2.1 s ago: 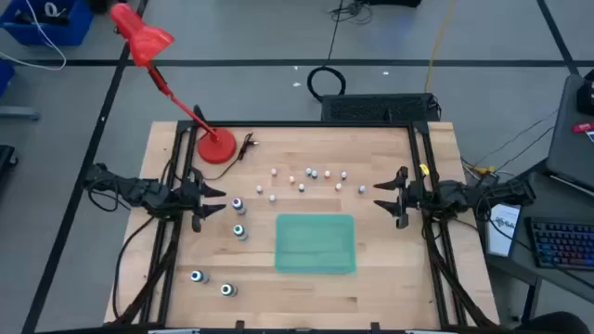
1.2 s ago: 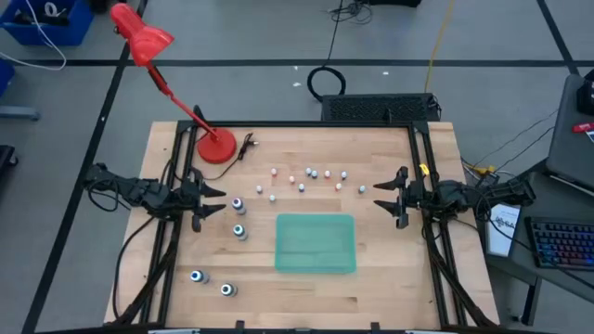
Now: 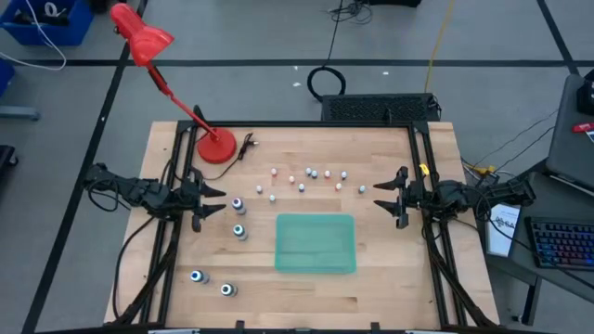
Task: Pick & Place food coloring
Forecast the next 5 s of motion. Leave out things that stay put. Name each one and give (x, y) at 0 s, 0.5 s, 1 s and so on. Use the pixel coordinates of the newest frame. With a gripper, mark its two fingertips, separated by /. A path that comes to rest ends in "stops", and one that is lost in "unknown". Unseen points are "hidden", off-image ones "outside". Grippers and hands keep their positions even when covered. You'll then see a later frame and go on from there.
robot's right gripper: (371, 203)/(371, 190) (371, 203)/(371, 190) (371, 202)/(372, 189) (373, 200)/(373, 187) (376, 179)/(380, 169) (381, 168)/(387, 160) (376, 169)/(386, 160) (366, 181)/(377, 171) (358, 188)/(368, 178) stops

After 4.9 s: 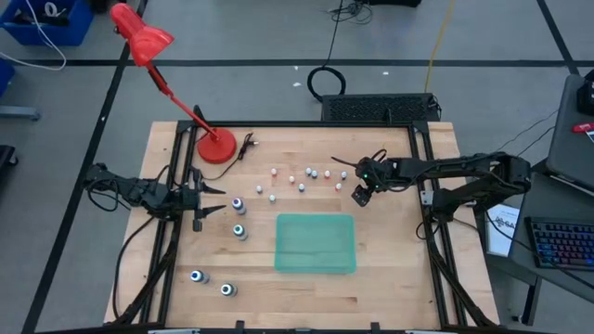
robot's right gripper: (356, 190)/(365, 181) (356, 191)/(364, 182) (357, 190)/(363, 184) (359, 189)/(363, 185) (359, 187)/(360, 185) (345, 183)/(346, 181) (327, 223)/(327, 221) (337, 232)/(337, 230) (336, 230)/(337, 228) (334, 233)/(337, 224) (337, 197)/(340, 188)

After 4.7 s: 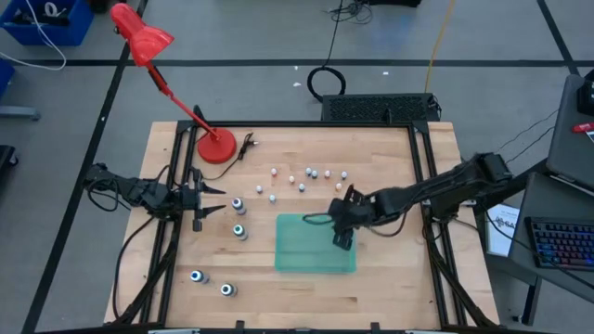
robot's right gripper: (332, 226)/(335, 216) (343, 179)/(347, 170) (343, 178)/(347, 169) (340, 178)/(344, 169) (343, 178)/(347, 170) (342, 178)/(346, 169) (345, 179)/(348, 172) (344, 179)/(347, 172) (344, 178)/(346, 172) (343, 178)/(345, 173) (342, 178)/(342, 176)

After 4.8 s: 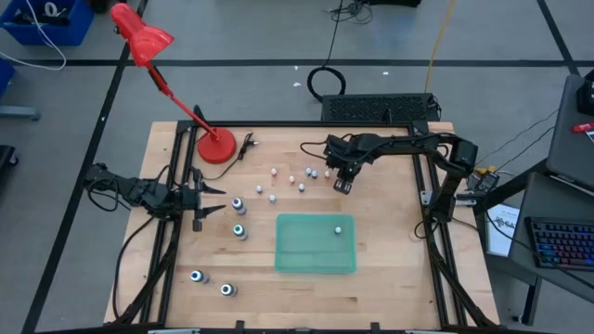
robot's right gripper: (342, 178)/(343, 176) (339, 171)/(340, 169) (333, 205)/(333, 202) (337, 239)/(337, 236) (338, 248)/(339, 245) (343, 247)/(343, 245) (348, 247)/(349, 245) (345, 249)/(346, 247) (346, 253)/(347, 250) (341, 256)/(342, 250) (344, 246)/(345, 241)

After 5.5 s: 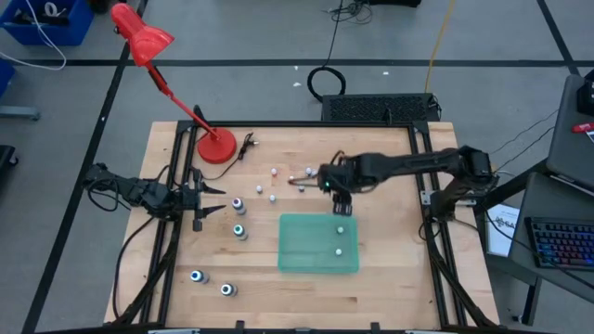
robot's right gripper: (336, 194)/(337, 184) (336, 188)/(338, 177) (339, 189)/(341, 179) (336, 189)/(338, 179) (336, 191)/(338, 181) (335, 191)/(338, 181) (336, 188)/(337, 184) (337, 187)/(337, 185) (327, 186)/(328, 184) (320, 234)/(320, 231) (326, 238)/(325, 236)

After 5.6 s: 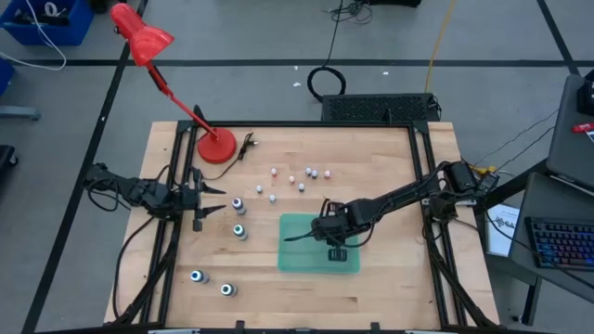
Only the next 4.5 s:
robot's right gripper: (327, 238)/(327, 235) (329, 241)/(329, 230) (326, 192)/(329, 181) (328, 170)/(330, 160) (325, 178)/(327, 169) (325, 178)/(327, 170) (326, 174)/(326, 173) (323, 191)/(323, 189) (336, 232)/(336, 230) (338, 240)/(338, 238)

